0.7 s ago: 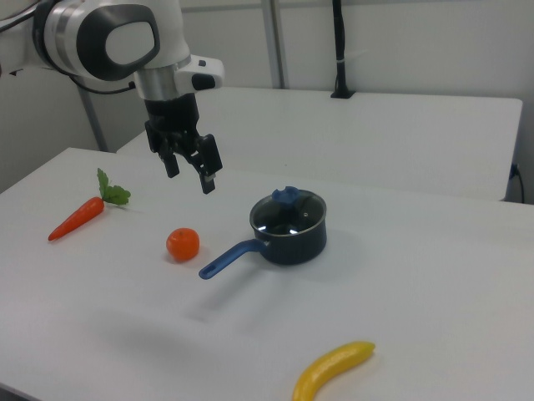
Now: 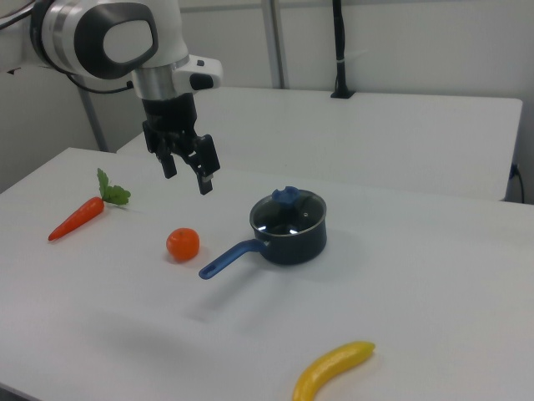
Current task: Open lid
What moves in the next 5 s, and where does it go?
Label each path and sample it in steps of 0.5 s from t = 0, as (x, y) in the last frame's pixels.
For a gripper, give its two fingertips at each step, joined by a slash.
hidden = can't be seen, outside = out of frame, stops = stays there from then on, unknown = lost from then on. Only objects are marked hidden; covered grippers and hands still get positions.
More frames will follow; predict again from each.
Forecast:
glass lid with blue knob: (288, 211) (288, 211) (288, 211) (288, 211) (288, 211) (288, 211) (288, 211) (288, 210) (288, 210) (289, 210) (304, 209)
gripper: (206, 191)/(173, 176) (205, 191)/(173, 176) (206, 190)/(173, 176) (237, 178)/(210, 160) (282, 184)/(266, 161) (299, 194)/(285, 170) (296, 202)/(282, 178) (290, 206)/(275, 183) (291, 207)/(277, 189) (291, 206)/(281, 192) (295, 186)/(285, 171)

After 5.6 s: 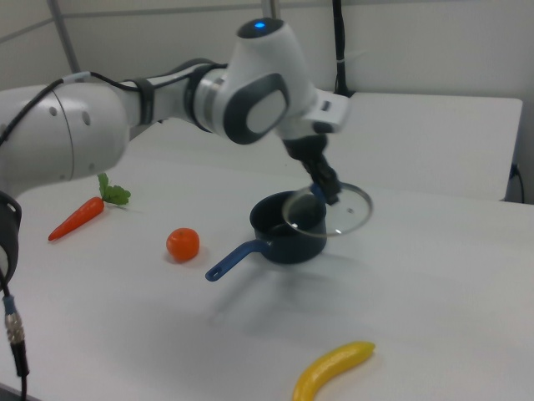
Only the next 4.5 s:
glass lid with blue knob: (328, 208) (356, 248) (366, 270) (365, 281) (364, 291) stops
gripper: (334, 202)/(321, 186) (370, 245)/(355, 226) (373, 276)/(359, 257) (374, 282)/(361, 263) (370, 286)/(357, 268) (371, 289)/(351, 261) (373, 259)/(352, 230) (279, 200)/(257, 177) (174, 170)/(145, 155) (169, 178)/(136, 163)

